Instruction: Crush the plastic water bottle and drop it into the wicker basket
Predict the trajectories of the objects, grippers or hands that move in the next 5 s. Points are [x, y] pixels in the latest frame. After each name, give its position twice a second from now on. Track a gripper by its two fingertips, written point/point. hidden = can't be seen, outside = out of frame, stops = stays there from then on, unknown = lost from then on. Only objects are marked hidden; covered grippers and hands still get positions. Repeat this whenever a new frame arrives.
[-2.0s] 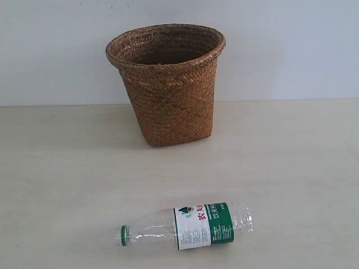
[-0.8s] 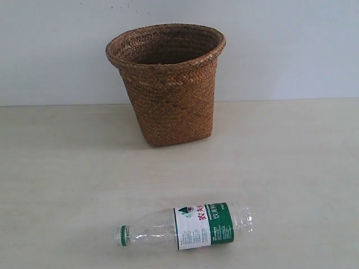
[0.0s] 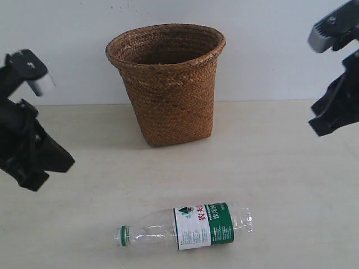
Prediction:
robot's left gripper: [68, 162]/[69, 164] [103, 215]/[103, 218] [120, 215]/[114, 255] [131, 221]/[126, 257] [130, 228]/[127, 249] [130, 228]/[127, 248] [130, 228]/[127, 248] [130, 226]/[128, 245] [128, 226]/[126, 246] [128, 225]/[127, 245] [128, 234]/[126, 254]
robot's right gripper: [316, 114]/[317, 114] [252, 146]/[252, 146] [225, 183]/[225, 183] [223, 188]/[223, 188] [206, 199]/[206, 199] [175, 209]/[175, 208] [162, 221]/[162, 220] [176, 227]/[176, 227] [178, 230]/[178, 230] [180, 232]/[180, 232] [183, 211]/[184, 211]

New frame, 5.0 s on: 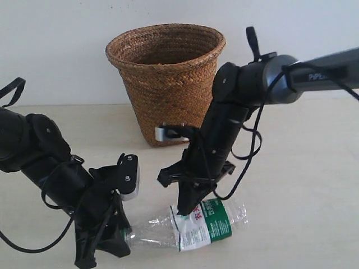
clear plastic water bottle: [188, 227] [187, 240] [187, 242] [187, 241] [188, 241] [194, 233] [199, 83] [170, 67] hidden hidden hidden
robot's left gripper: [128, 234]/[126, 254] [123, 245]/[119, 265] [123, 245]/[118, 266] [123, 244]/[119, 265] [124, 245]/[119, 266] [128, 243]/[125, 263] [132, 103]/[133, 121] [117, 2]/[148, 34] [141, 46]/[143, 49] [63, 114]/[64, 116] [22, 120]/[24, 122]
robot's right gripper: [183, 211]/[184, 211] [197, 215]/[197, 215] [211, 242]/[211, 242] [209, 244]/[209, 244] [213, 179]/[213, 179] [306, 148]/[306, 148] [339, 169]/[339, 169] [325, 170]/[325, 170] [336, 170]/[336, 170] outside outside

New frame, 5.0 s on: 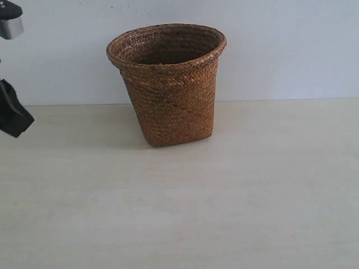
robot's left gripper: [22, 120]/[24, 122] outside outside outside outside outside outside outside stops

